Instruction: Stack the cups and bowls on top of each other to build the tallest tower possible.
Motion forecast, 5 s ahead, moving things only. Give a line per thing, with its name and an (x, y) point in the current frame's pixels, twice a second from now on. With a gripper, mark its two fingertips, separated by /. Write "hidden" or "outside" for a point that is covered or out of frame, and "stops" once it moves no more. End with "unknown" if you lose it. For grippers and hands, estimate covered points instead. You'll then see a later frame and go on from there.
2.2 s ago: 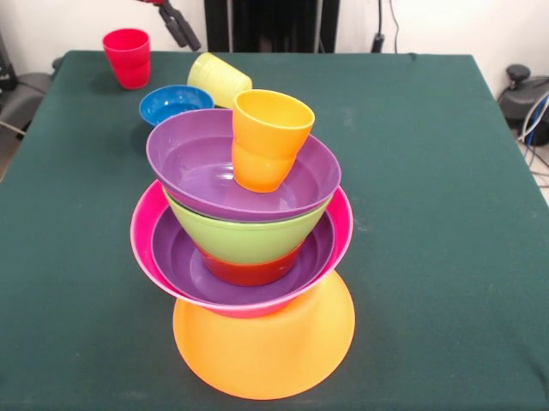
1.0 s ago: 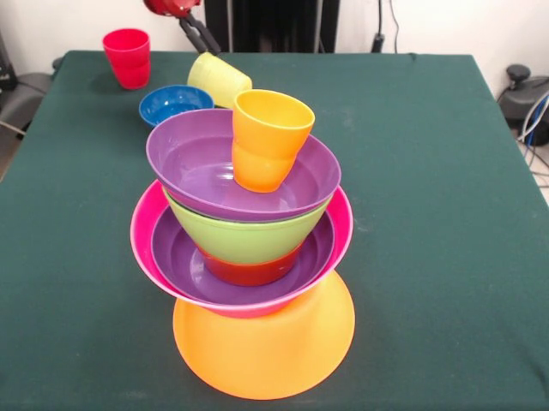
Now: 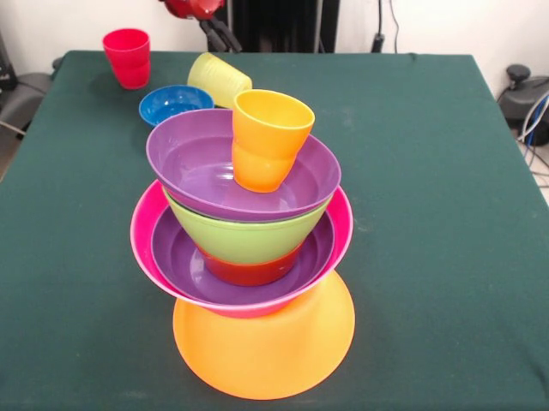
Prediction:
pale yellow cup: (219, 80) (219, 80) (219, 80) (219, 80) (219, 80) (221, 79) (215, 73) (211, 71) (205, 70) stops
gripper: (239, 51)/(227, 50) (245, 52)/(233, 52) (229, 52)/(218, 51) (218, 51)/(207, 50) (221, 53)/(209, 52) (215, 54)/(204, 52) (208, 55)/(197, 53) (205, 57)/(195, 55) (203, 53)/(193, 51) (195, 48)/(183, 46) (196, 60)/(184, 60)

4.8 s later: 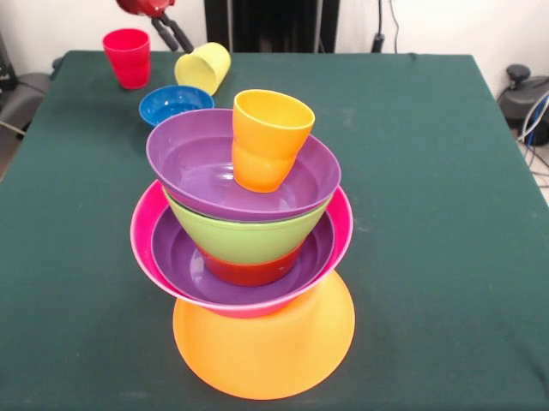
gripper: (191, 51)/(179, 50) (208, 66)/(194, 68) (228, 50)/(211, 59) (217, 53)/(201, 61) (218, 63)/(203, 72) (232, 64)/(217, 74) (233, 65)/(219, 74) (227, 64)/(213, 73) (227, 63)/(212, 74) (229, 59)/(213, 70) (228, 68)/(220, 73)

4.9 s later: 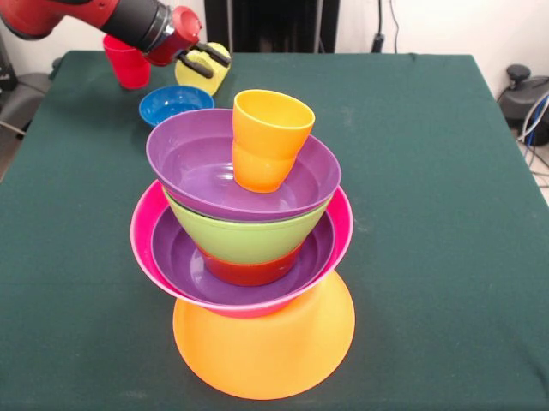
pale yellow cup: (202, 69) (213, 68) (210, 67) (176, 28) (173, 5) (192, 1) (208, 0) (267, 4) (296, 9) (284, 9) (249, 18)
gripper: (228, 66)/(218, 74) (224, 71)/(224, 71) (219, 66)/(219, 66) (186, 24)/(186, 24) outside outside outside outside outside outside outside

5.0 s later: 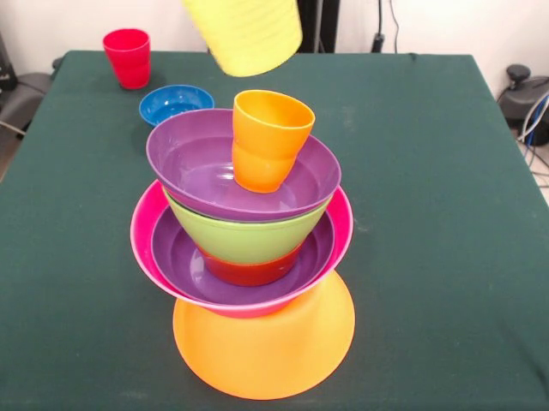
pale yellow cup: (244, 20) (219, 41) (199, 36) (194, 29) (228, 26) (237, 22) (233, 21) (251, 18) (260, 22) (266, 36) (280, 44)

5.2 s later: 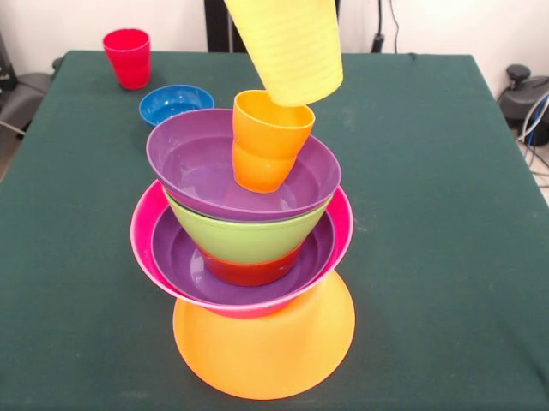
pale yellow cup: (287, 45) (256, 48) (232, 51) (241, 51) (274, 52) (284, 54) (286, 55) (264, 53) (257, 51) (258, 51) (254, 57)
gripper: outside outside outside outside (310, 2)/(310, 2) (326, 15)/(326, 15) (311, 14)/(311, 14) (284, 9)/(284, 9) (282, 1)/(282, 1) (283, 2)/(283, 2) (274, 11)/(274, 11)

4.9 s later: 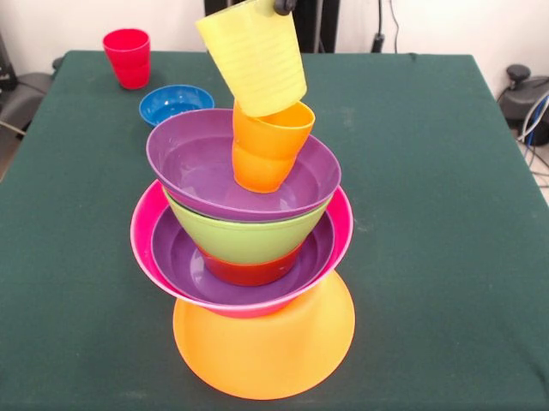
pale yellow cup: (253, 55) (258, 66) (269, 72) (277, 77) (277, 80) (274, 79) (276, 80) (286, 93) (293, 95) stops
orange cup: (269, 140) (268, 140) (279, 144) (279, 144) (280, 145) (278, 143) (278, 140) (281, 136) (284, 136) stops
gripper: (275, 8)/(275, 8) (274, 22)/(274, 22) (292, 33)/(292, 33) (297, 38)/(297, 38) (300, 51)/(300, 51) (304, 56)/(304, 56) (304, 51)/(304, 51) (328, 48)/(288, 48) (316, 44)/(277, 44) (313, 43)/(275, 44) (318, 34)/(278, 35)

